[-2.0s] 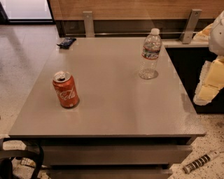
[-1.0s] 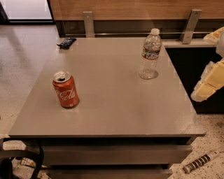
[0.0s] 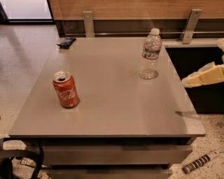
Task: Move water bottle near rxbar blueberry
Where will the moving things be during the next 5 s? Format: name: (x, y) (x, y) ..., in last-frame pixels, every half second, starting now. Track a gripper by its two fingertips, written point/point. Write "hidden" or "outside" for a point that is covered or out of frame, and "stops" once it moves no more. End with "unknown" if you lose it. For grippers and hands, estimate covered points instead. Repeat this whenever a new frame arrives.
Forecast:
robot gripper: (183, 83)/(218, 42) (178, 67)/(217, 31) (174, 63)/(212, 30) (169, 61)/(204, 31) (160, 60)/(192, 33) (151, 59)/(180, 35) (143, 59)/(169, 38) (141, 59)/(162, 41) (140, 53)/(152, 44) (141, 52)/(151, 44) (141, 50)/(150, 43)

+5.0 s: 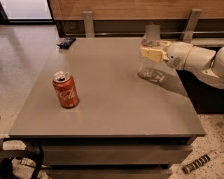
clear plastic water bottle: (149, 52) (149, 30) (145, 11) (132, 2) (120, 0) (107, 4) (95, 9) (91, 16) (89, 19) (87, 22) (83, 27)
robot gripper: (141, 50)/(150, 43) (140, 29)/(149, 22) (135, 10)/(144, 4) (123, 1)/(132, 0) (112, 0)/(121, 0) (99, 2)/(107, 1) (87, 7)/(95, 3) (83, 15)/(91, 10) (81, 17)/(89, 12) (79, 20)/(86, 15) (75, 24)/(82, 19)

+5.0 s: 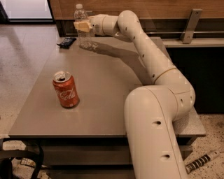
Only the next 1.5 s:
robot gripper: (75, 24)/(82, 19) (73, 26)/(80, 20) (71, 26)/(79, 21) (69, 29)/(81, 20)

